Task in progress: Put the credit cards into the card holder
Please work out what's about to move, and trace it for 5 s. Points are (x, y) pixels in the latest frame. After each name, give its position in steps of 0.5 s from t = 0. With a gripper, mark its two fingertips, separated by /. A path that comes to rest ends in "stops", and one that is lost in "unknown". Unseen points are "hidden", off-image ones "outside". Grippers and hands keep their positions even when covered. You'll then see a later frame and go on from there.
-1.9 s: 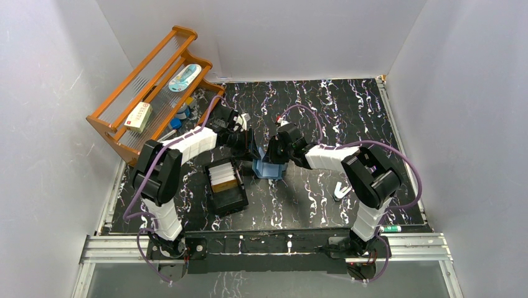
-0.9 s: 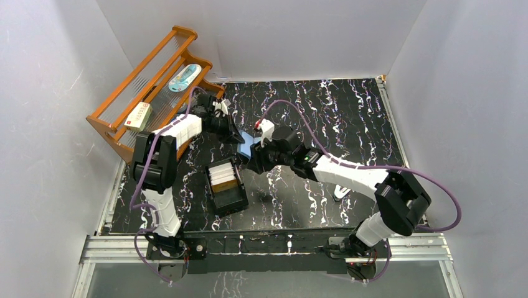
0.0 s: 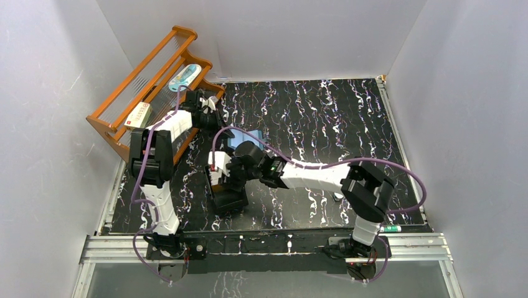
black card storage box: (226, 187) (226, 187) (226, 186) (225, 184) (225, 184) (225, 183) (225, 183) (224, 182) (223, 180) (221, 178) (220, 176)

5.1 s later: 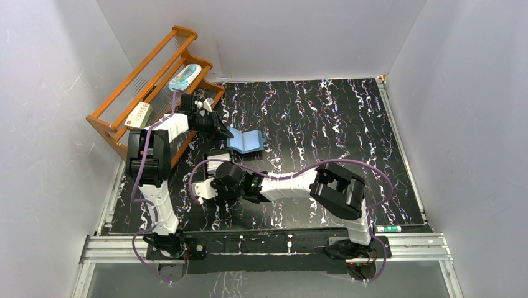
blue card holder: (245, 141) (245, 141) (246, 141) (251, 144) (268, 157) (282, 169) (281, 172) (282, 173) (286, 175) stops
orange credit card: hidden hidden hidden hidden (272, 137) (295, 161) (299, 172) (299, 171) (297, 172) (294, 173) (293, 174)
robot's left gripper: (233, 138)/(234, 136) (233, 138)/(234, 136) (233, 138)/(234, 136) (233, 138)/(234, 136) (243, 141)/(244, 139) (264, 159)/(266, 158) (271, 171)/(275, 169) (260, 172)/(268, 170) (264, 173)/(265, 172) (267, 176)/(269, 175) (268, 176)/(269, 176)
robot's right gripper: (217, 178)/(217, 178) (216, 176)/(216, 175) (213, 173)/(213, 173) (214, 176)/(214, 176) (232, 135)/(232, 135) (287, 142)/(287, 142) (297, 162)/(297, 162) (301, 167)/(301, 167) (301, 167)/(301, 167) (297, 167)/(297, 167) (294, 168)/(294, 168)

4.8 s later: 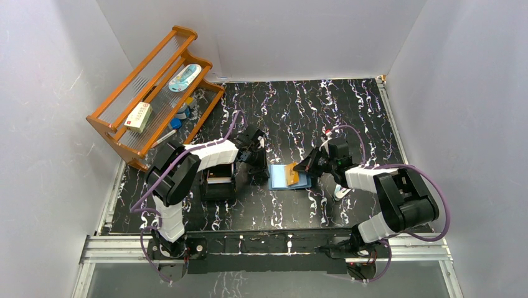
orange credit card: (293, 174) (292, 174) (293, 176) (289, 179) (288, 181) (289, 183) (289, 184) (288, 184) (288, 184) (290, 180) (290, 179)
robot's right gripper: (294, 168)/(294, 168) (294, 169)/(294, 170) (295, 171)/(297, 172) (287, 173)/(290, 174) (294, 174)/(295, 175) (290, 178)/(296, 180) (291, 179)/(294, 180) (290, 178)/(293, 180) (292, 178)/(292, 178) (294, 174)/(294, 174) (295, 174)/(295, 174)

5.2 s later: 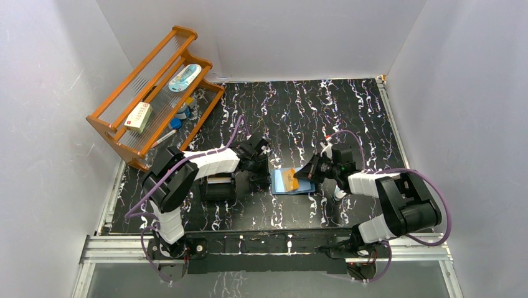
robot's left gripper: (269, 183)/(270, 182) (269, 183)/(270, 182) (270, 183)/(271, 182) (271, 183)/(272, 183) (272, 183)/(273, 183) (272, 184)/(274, 183) (264, 183)/(271, 182) (237, 156)/(259, 150) (202, 151)/(213, 137) (210, 156)/(214, 147) (214, 167)/(218, 156)

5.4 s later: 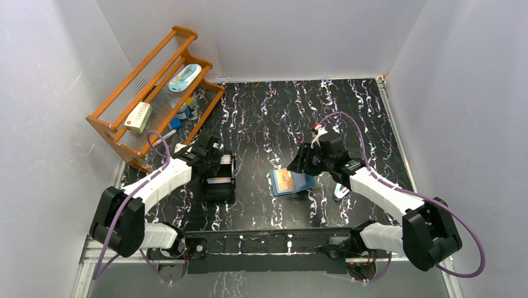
black credit card: (219, 170) (219, 170) (219, 170) (219, 169) (219, 169) (219, 168) (219, 167) (219, 165) (219, 163) (219, 162) (243, 148)
robot's left gripper: (217, 166)/(220, 156) (219, 164)/(221, 155) (219, 165)/(220, 159) (216, 162)/(218, 157) (217, 164)/(219, 157) (218, 163)/(219, 157) (216, 161)/(217, 158) (216, 158)/(216, 157) (216, 160)/(216, 159) (217, 153)/(218, 152) (250, 151)/(251, 150)
robot's right gripper: (288, 167)/(297, 168) (290, 167)/(299, 168) (290, 165)/(299, 166) (291, 165)/(300, 166) (292, 164)/(301, 165) (292, 163)/(301, 163) (292, 163)/(302, 163) (292, 163)/(302, 163) (292, 163)/(301, 163) (295, 166)/(305, 167) (302, 171)/(311, 171)

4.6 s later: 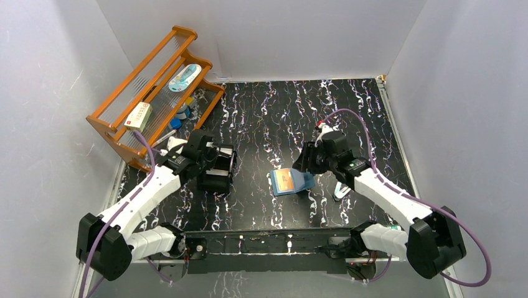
black credit card: (219, 162) (246, 146) (280, 170) (285, 177) (285, 180) (286, 179) (289, 179) stops
robot's left gripper: (216, 154)/(216, 153) (242, 147)/(243, 147) (278, 171)/(278, 171) (282, 176)/(283, 176) (280, 180)/(281, 180) (282, 179)/(283, 179) (284, 179)/(285, 179) (284, 178)/(284, 177) (287, 179)/(288, 179) (285, 177)/(290, 175) (287, 177)/(292, 176)
robot's right gripper: (294, 165)/(304, 166) (301, 170)/(311, 170) (304, 182)/(308, 182) stops

